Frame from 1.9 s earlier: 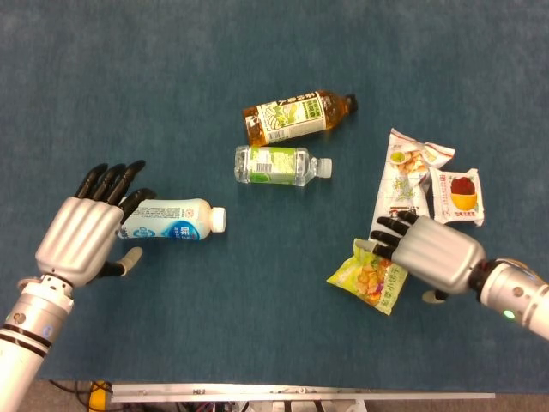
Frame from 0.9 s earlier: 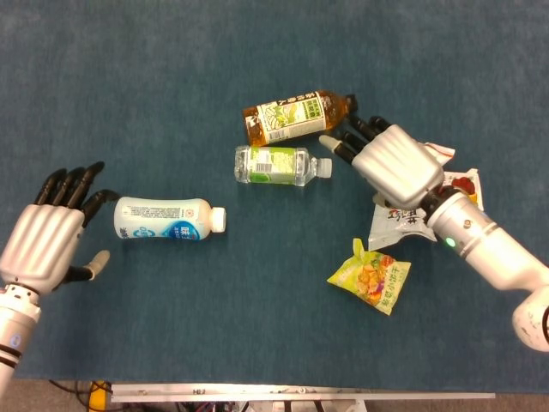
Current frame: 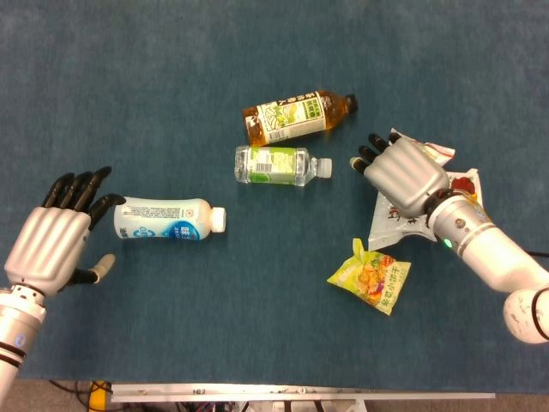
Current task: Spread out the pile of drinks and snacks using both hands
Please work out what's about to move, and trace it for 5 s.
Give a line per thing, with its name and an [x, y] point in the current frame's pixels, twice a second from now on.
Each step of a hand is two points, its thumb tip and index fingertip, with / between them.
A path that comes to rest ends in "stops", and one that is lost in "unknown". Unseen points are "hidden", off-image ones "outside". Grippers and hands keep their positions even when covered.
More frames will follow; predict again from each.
clear bottle with green label: [280, 166] [280, 166] [272, 167] [267, 168] [267, 168] [267, 168] [267, 168] [267, 168] [267, 168] [262, 168] [233, 159]
left robot hand: [112, 257]/[124, 201] [112, 256]/[123, 199] [105, 255]/[117, 199] [99, 253]/[109, 197] [104, 251]/[114, 194] [161, 247]/[185, 193] [232, 242]/[268, 192] [277, 227]/[321, 173] [287, 216]/[331, 167] [276, 221]/[310, 174] [241, 222]/[271, 178]
right robot hand: [397, 209]/[353, 161] [383, 219]/[338, 170] [361, 222]/[318, 174] [339, 224]/[295, 173] [371, 183]/[331, 121] [427, 158]/[396, 87] [500, 153]/[478, 73] [531, 155]/[516, 74] [534, 155]/[521, 75] [530, 158]/[516, 77] [526, 162]/[511, 81]

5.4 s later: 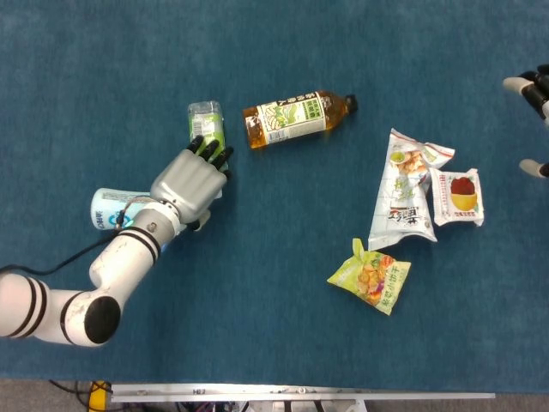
clear bottle with green label: [206, 146] [206, 146] [206, 146] [206, 146] [206, 146] [206, 146] [206, 146] [206, 146] [205, 146] [197, 146] [195, 146]
brown tea bottle: [296, 118] [296, 118] [296, 118] [296, 118] [296, 118] [296, 118] [296, 118] [296, 118] [279, 127] [257, 143] [242, 155]
left robot hand: [208, 213]/[230, 173] [227, 191]/[250, 142] [289, 176]/[303, 109] [329, 174]/[329, 113] [276, 166]/[280, 97] [217, 160]/[219, 85] [153, 166]/[147, 87] [134, 184]/[126, 105] [134, 195]/[129, 116] [137, 199]/[133, 121] [132, 198]/[128, 121]
right robot hand: [522, 164]/[505, 82] [521, 166]/[504, 84] [526, 174]/[510, 93] [521, 183]/[502, 103] [470, 176]/[437, 101] [418, 169]/[374, 98] [382, 159]/[343, 87] [355, 149]/[323, 77] [337, 170]/[304, 101] [321, 206]/[280, 138] [307, 232]/[256, 164]

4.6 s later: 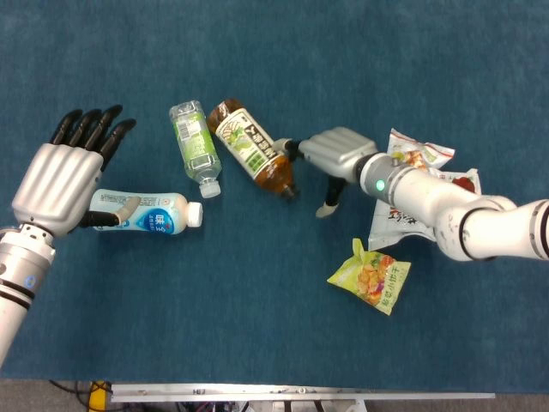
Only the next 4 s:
brown tea bottle: [252, 147] [242, 155] stops
yellow snack bag: [371, 277] [371, 277] [371, 277] [372, 277] [375, 274] [389, 261] [397, 255] stops
long white snack bag: [407, 191] [407, 191] [407, 191] [407, 191] [407, 191] [413, 176] [418, 167] stops
small white packet with red and yellow picture: [457, 197] [457, 197] [457, 197] [457, 197] [457, 197] [464, 192] [469, 190] stops
left robot hand: [137, 199]/[134, 122] [131, 199]/[127, 121] [129, 200]/[124, 123] [135, 202]/[131, 127] [137, 205]/[132, 130] [144, 207]/[141, 132] [146, 207]/[144, 130] [116, 199]/[119, 119] [89, 209]/[82, 128]
right robot hand: [318, 214]/[275, 145] [318, 233]/[266, 166] [371, 251]/[307, 190] [403, 301]/[330, 254] [413, 323]/[344, 273] [429, 314]/[366, 259] [422, 284]/[369, 220] [494, 220]/[457, 142] outside

